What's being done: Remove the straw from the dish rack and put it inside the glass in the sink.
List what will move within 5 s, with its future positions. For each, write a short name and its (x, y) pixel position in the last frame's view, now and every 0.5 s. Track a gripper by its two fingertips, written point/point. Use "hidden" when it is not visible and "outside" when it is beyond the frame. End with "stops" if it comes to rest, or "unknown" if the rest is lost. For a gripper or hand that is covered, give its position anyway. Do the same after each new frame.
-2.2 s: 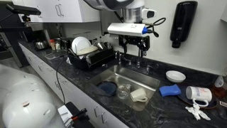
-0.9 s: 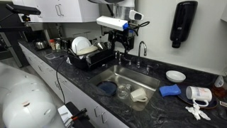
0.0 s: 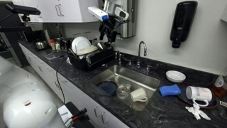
gripper: (108, 47)/(101, 40) (102, 48)/(98, 41) (92, 48)/(93, 41) (85, 48)/(89, 42) (77, 46)/(82, 40) (74, 48)/(79, 43) (74, 50)/(78, 45) (72, 50)/(75, 44) (70, 51)/(72, 46) (68, 52)/(70, 47) (68, 53)/(69, 50)

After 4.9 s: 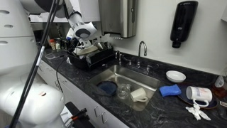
clear straw: (76, 56) (76, 55) (77, 52) (78, 44) (80, 40) (83, 41) (86, 44) (89, 49) (94, 57) (103, 65) (111, 73)
gripper: (68, 53)/(69, 49) (68, 52)/(68, 51) (69, 49)/(70, 48) (71, 36)/(71, 35) (72, 32)/(72, 31) (76, 34)/(77, 33) (82, 36)/(82, 35) (85, 40)/(85, 39) (89, 51)/(90, 50) (98, 60)/(99, 60) (106, 66)/(107, 66)

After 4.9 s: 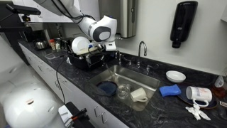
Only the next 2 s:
clear straw: (109, 71) (115, 77) (118, 84) (121, 84) (124, 85)
gripper: (104, 65)/(105, 64) (109, 69)/(110, 69) (110, 75)/(112, 73) (109, 77)/(114, 72) (103, 68)/(108, 62)

